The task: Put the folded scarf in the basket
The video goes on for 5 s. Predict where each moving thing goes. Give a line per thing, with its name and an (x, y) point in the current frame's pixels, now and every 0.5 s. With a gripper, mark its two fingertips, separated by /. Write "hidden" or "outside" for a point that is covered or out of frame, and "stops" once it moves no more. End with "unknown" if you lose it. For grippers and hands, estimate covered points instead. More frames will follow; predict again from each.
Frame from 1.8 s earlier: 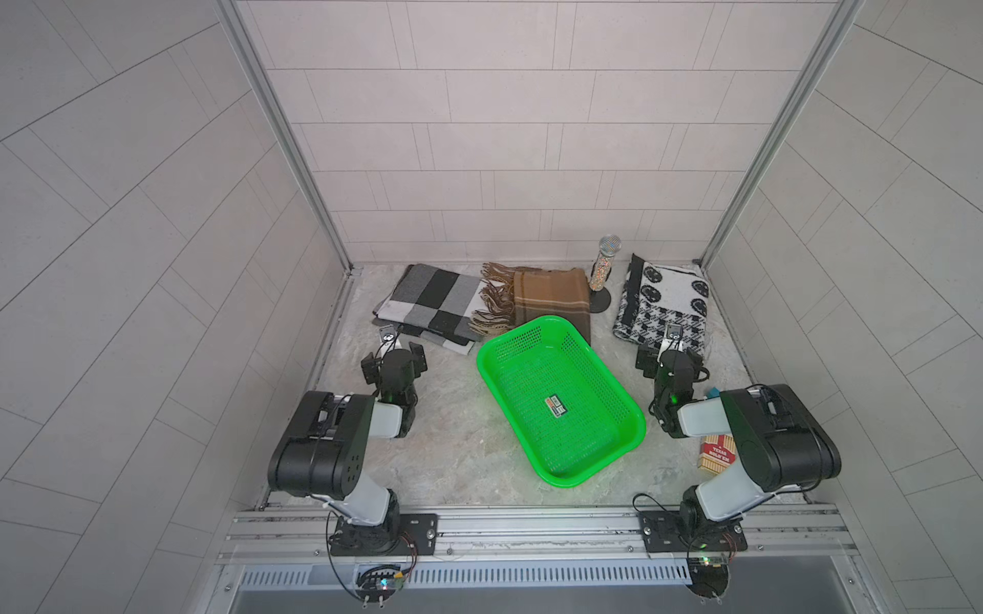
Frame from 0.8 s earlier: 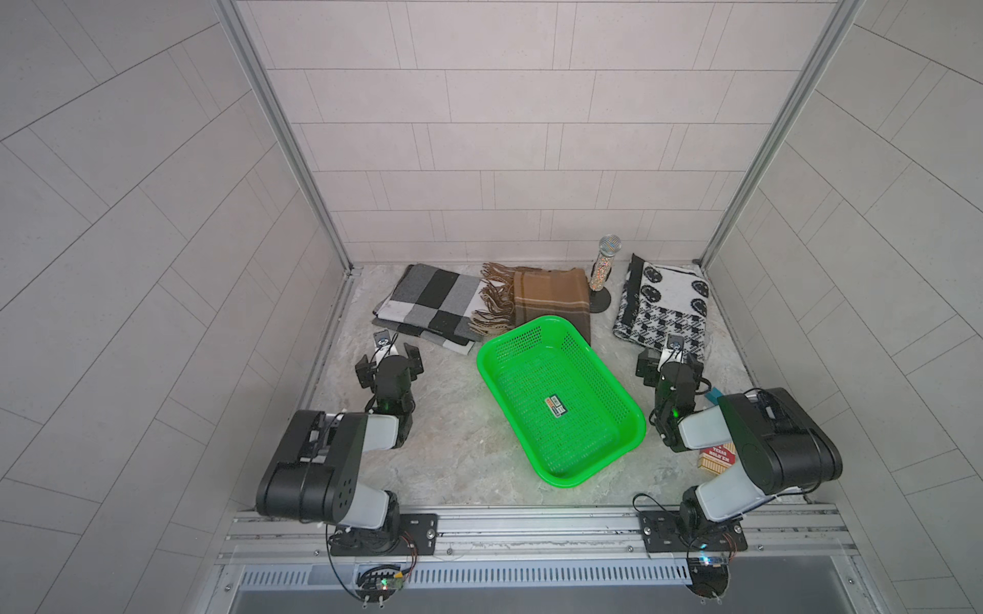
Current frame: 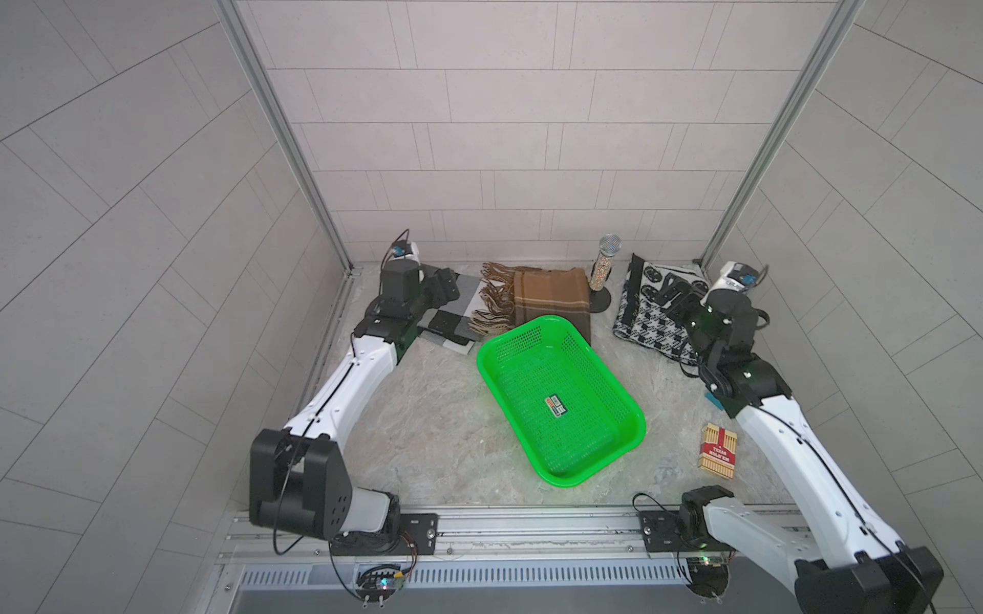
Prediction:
green plastic basket: (559, 399) (559, 399) (559, 399) (562, 400) (552, 403) (527, 403) (514, 400) (505, 399) (499, 403) (484, 411) (479, 414)
left gripper: (442, 295)/(456, 275) (499, 342)/(515, 330) (507, 345)/(524, 332) (508, 354)/(526, 340) (489, 378)/(503, 361) (461, 399)/(471, 379) (448, 408)/(455, 388) (441, 407)/(447, 387) (445, 396)/(451, 378) (448, 394)/(454, 375) (448, 388)/(454, 371)
right gripper: (657, 298)/(677, 278) (653, 355)/(664, 332) (643, 366)/(654, 343) (637, 373)/(648, 350) (634, 372)/(645, 350) (622, 369)/(633, 349) (603, 367)/(615, 347) (586, 374)/(596, 353) (572, 393)/(579, 371) (558, 404)/(566, 382) (570, 382)/(582, 361)

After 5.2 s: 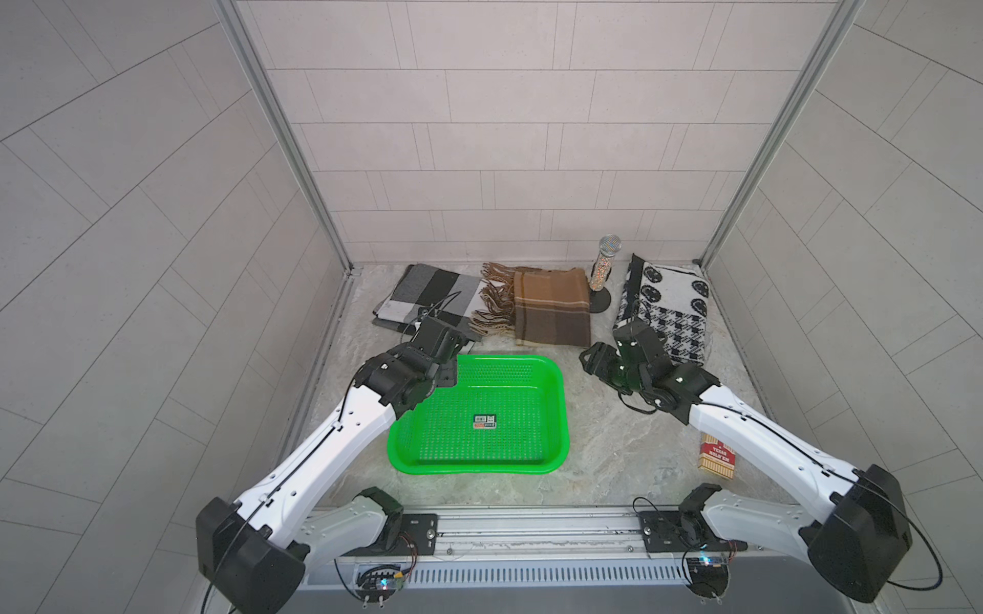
brown fringed scarf: (539, 304) (539, 304) (541, 305) (542, 307) (564, 333) (585, 360) (602, 381) stops
left gripper: (447, 385)/(453, 368) (447, 384)/(455, 367) (446, 385)/(454, 368) (445, 385)/(453, 368) (468, 374)/(478, 355) (492, 363)/(502, 342) (513, 354)/(525, 331) (526, 348)/(540, 327) (541, 344)/(557, 325) (562, 348)/(579, 333) (567, 363)/(585, 350)
right gripper: (582, 365)/(596, 345) (565, 347)/(582, 328) (565, 344)/(578, 331) (565, 341)/(573, 333) (595, 361)/(603, 351) (626, 380)/(632, 369) (642, 395)/(648, 383) (605, 391)/(612, 376) (582, 388)/(591, 371) (617, 392)/(630, 371) (628, 411)/(644, 389)

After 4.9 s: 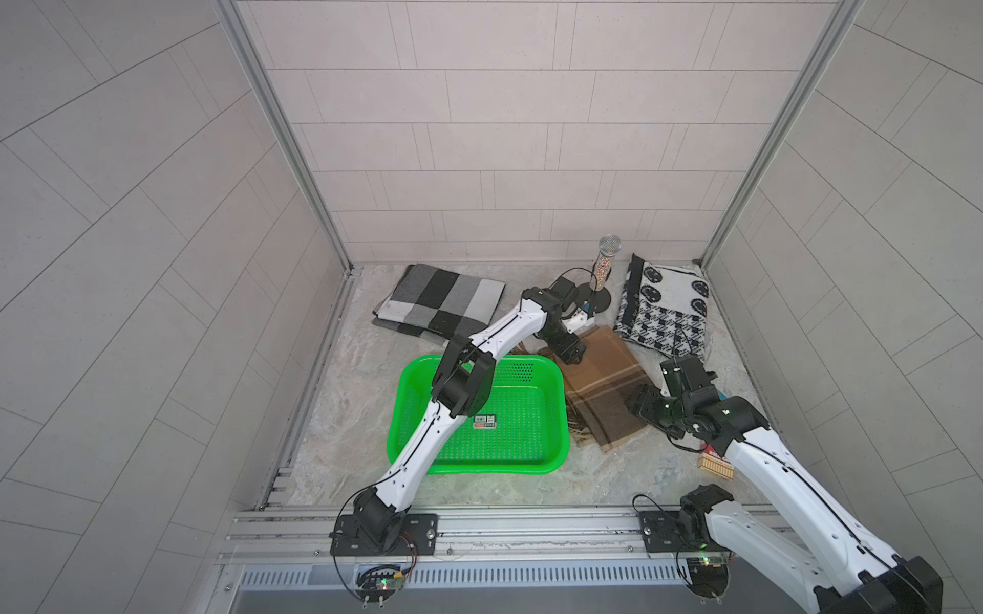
brown fringed scarf: (602, 387) (605, 386) (604, 383) (596, 375) (597, 362) (561, 335) (515, 305) (498, 355) (487, 396) (481, 414) (478, 419)
left gripper: (567, 362)/(584, 350) (569, 364)/(589, 350) (569, 361)/(589, 348) (574, 353)/(586, 343) (578, 339)/(588, 330) (535, 319)/(542, 311) (481, 298)/(484, 290) (459, 348)/(462, 340) (444, 391)/(447, 384) (439, 418)/(442, 410) (433, 423)/(437, 412)
right gripper: (627, 407)/(644, 385) (632, 426)/(646, 403) (622, 420)/(640, 402) (612, 404)/(622, 393) (621, 383)/(627, 375) (589, 349)/(594, 341) (545, 312)/(548, 304) (529, 356)/(532, 348) (519, 395)/(522, 387) (513, 418)/(516, 410) (515, 424)/(518, 412)

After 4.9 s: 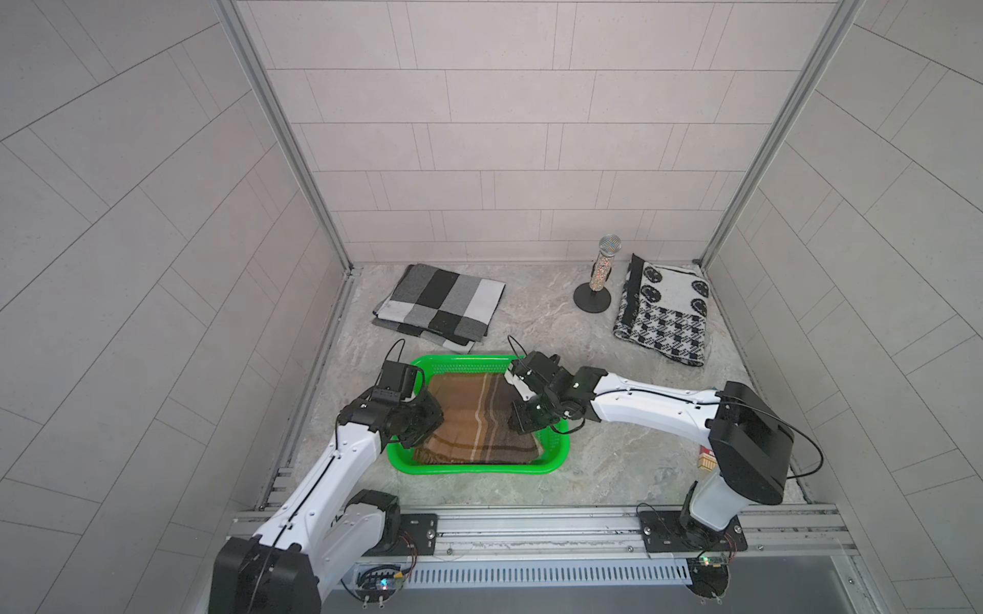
grey and black checked scarf: (439, 305) (439, 305) (439, 305) (439, 305) (439, 305) (439, 311) (446, 315) (454, 317) (458, 319) (468, 322) (473, 325)
left gripper: (436, 422)/(439, 414) (419, 427)/(428, 404) (417, 383)/(430, 361) (414, 333)/(428, 313) (412, 316)/(428, 300) (414, 330)/(430, 318) (427, 340)/(444, 330) (440, 342)/(458, 332) (448, 333)/(467, 322) (465, 335)/(484, 325) (465, 333)/(487, 323)
right gripper: (511, 424)/(515, 414) (528, 425)/(531, 401) (546, 402)/(546, 376) (547, 366)/(551, 340) (536, 360)/(544, 336) (531, 349)/(539, 326) (532, 342)/(539, 319) (530, 337)/(538, 314) stops

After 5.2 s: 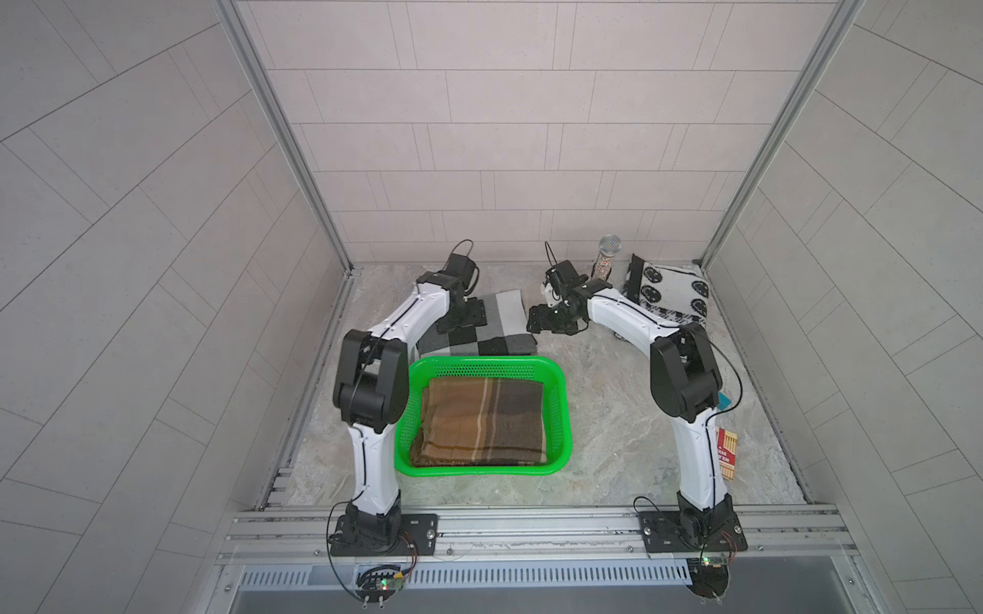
grey and black checked scarf: (473, 325) (473, 325) (473, 325) (473, 325) (474, 324) (477, 314) (479, 303) (485, 344) (487, 397) (486, 411) (485, 419)
left gripper: (462, 330)/(485, 319) (424, 343)/(448, 318) (410, 346)/(433, 319) (421, 340)/(436, 324) (434, 331)/(438, 323) (437, 310)/(440, 304) (436, 290)/(439, 284) (435, 327)/(438, 319) (433, 378)/(436, 371) (432, 395)/(435, 388) (433, 405)/(436, 397)
right gripper: (528, 330)/(533, 307) (516, 326)/(523, 303) (508, 324)/(515, 302) (507, 323)/(513, 309) (509, 318)/(513, 310) (510, 300)/(513, 292) (516, 284)/(519, 276) (535, 326)/(538, 319) (538, 377)/(541, 369) (536, 394)/(539, 386) (536, 405)/(539, 397)

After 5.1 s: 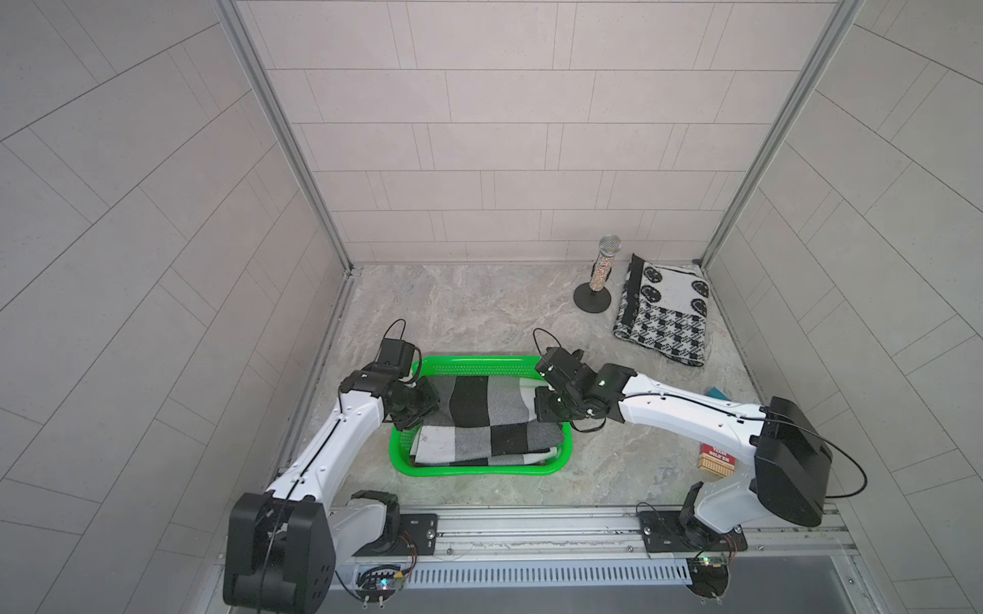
black and white smiley houndstooth scarf: (664, 309) (664, 309) (664, 309) (664, 309) (664, 309) (664, 309) (664, 309) (663, 307) (660, 307) (651, 326) (635, 361)
left gripper: (433, 407)/(436, 399) (427, 409)/(437, 394) (433, 409)/(446, 391) (441, 411)/(455, 394) (463, 395)/(479, 379) (517, 381)/(532, 366) (529, 385)/(544, 368) stops
right gripper: (536, 408)/(539, 399) (540, 412)/(541, 390) (535, 411)/(533, 387) (525, 414)/(518, 389) (572, 382)/(571, 358) (653, 328)/(665, 307) (657, 348)/(660, 324) (651, 344)/(654, 329) (644, 335)/(649, 327) (638, 349)/(642, 342) (631, 390)/(636, 382)

